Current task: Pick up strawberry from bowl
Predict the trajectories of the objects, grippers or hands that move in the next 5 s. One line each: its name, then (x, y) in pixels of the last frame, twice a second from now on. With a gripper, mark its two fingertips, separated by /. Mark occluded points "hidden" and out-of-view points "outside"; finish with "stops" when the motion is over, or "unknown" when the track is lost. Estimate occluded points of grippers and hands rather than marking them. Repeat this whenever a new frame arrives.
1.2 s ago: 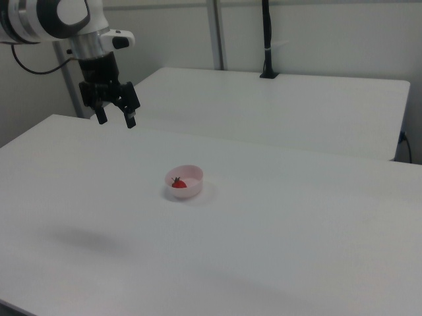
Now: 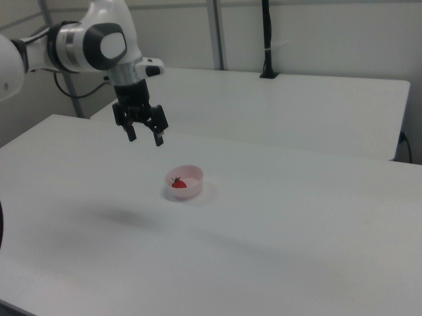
red strawberry: (179, 186) (179, 186) (179, 186) (179, 186) (180, 186) (181, 186) (184, 184) (195, 178) (205, 173) (237, 194) (253, 207)
gripper: (160, 145)/(135, 141) (178, 151)/(155, 145) (187, 157)/(159, 158) (190, 171)/(165, 175) (196, 180)/(176, 185) (196, 182)/(176, 188) (193, 184)/(175, 190) (192, 176)/(179, 180) (200, 164)/(187, 164) (252, 200)/(239, 198) (266, 208)/(249, 205)

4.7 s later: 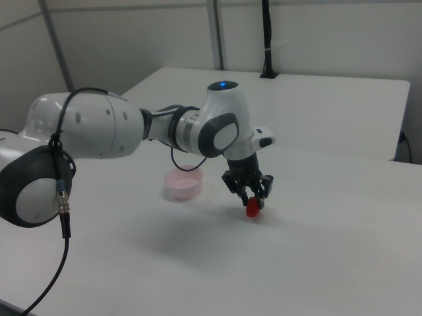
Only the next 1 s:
gripper: (261, 207)/(248, 205) (270, 198)/(243, 194) (218, 148)/(190, 145)

